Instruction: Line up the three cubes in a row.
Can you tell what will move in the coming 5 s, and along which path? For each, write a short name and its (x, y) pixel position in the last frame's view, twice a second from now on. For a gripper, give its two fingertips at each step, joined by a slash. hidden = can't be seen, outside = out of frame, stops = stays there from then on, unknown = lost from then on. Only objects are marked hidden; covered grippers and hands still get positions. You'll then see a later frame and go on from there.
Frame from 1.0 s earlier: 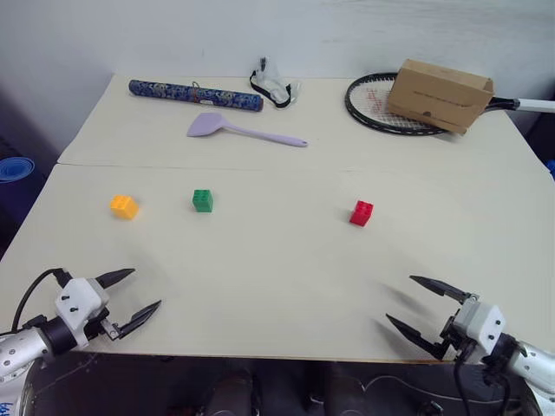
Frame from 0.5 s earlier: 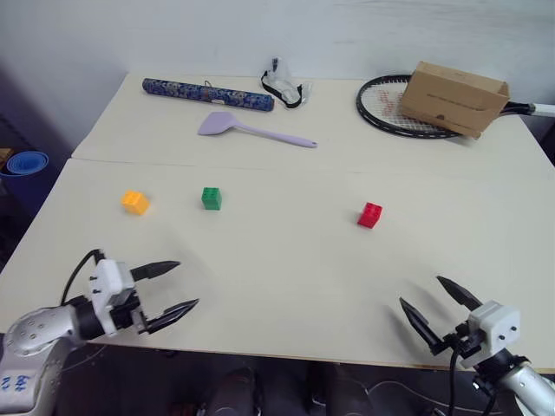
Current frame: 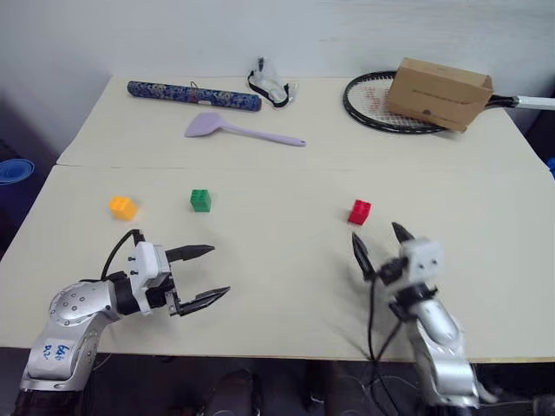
red cube: (359, 212) (355, 211) (345, 226) (328, 252) (319, 266) (320, 265) (324, 265) (329, 265) stops
green cube: (200, 200) (195, 202) (193, 203) (195, 202) (196, 202) (194, 203) (199, 201) (204, 200) (209, 198) (218, 204) (232, 211)
left gripper: (215, 248)/(231, 287) (216, 253)/(231, 293) (213, 258)/(229, 298) (208, 262)/(224, 301) (192, 263)/(211, 300) (135, 265)/(164, 291) (105, 255)/(142, 269) (161, 198)/(199, 205) (196, 194)/(234, 197) (210, 196)/(236, 205) (228, 198)/(238, 215)
right gripper: (392, 222)/(353, 232) (377, 207)/(344, 206) (351, 218)/(337, 221) (327, 240)/(322, 254) (320, 248)/(320, 272) (352, 228)/(345, 266) (375, 215)/(355, 254) (372, 212)/(348, 255) (369, 228)/(345, 270) (376, 244)/(353, 286) (383, 257)/(362, 298)

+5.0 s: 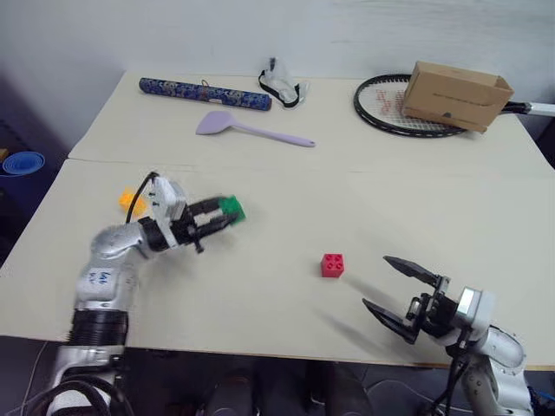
green cube: (232, 211) (271, 266) (284, 262) (279, 261) (281, 261) (280, 262) stops
yellow cube: (133, 202) (129, 203) (133, 202) (127, 205) (131, 203) (129, 203) (121, 207) (147, 220) (198, 255) (221, 260) (219, 258)
left gripper: (228, 198)/(238, 215) (278, 256)/(276, 276) (290, 251)/(290, 271) (271, 240)/(270, 280) (106, 269)/(138, 280) (64, 246)/(103, 248) (112, 198)/(138, 203) (145, 212)/(156, 221) (203, 244)/(204, 265) (224, 246)/(225, 270) (213, 237)/(212, 270)
right gripper: (383, 257)/(362, 298) (394, 260)/(372, 305) (392, 258)/(369, 302) (389, 257)/(369, 302) (375, 254)/(357, 302) (366, 257)/(349, 306) (364, 260)/(347, 307) (368, 266)/(350, 312) (372, 267)/(357, 315) (373, 260)/(357, 308) (372, 255)/(356, 304)

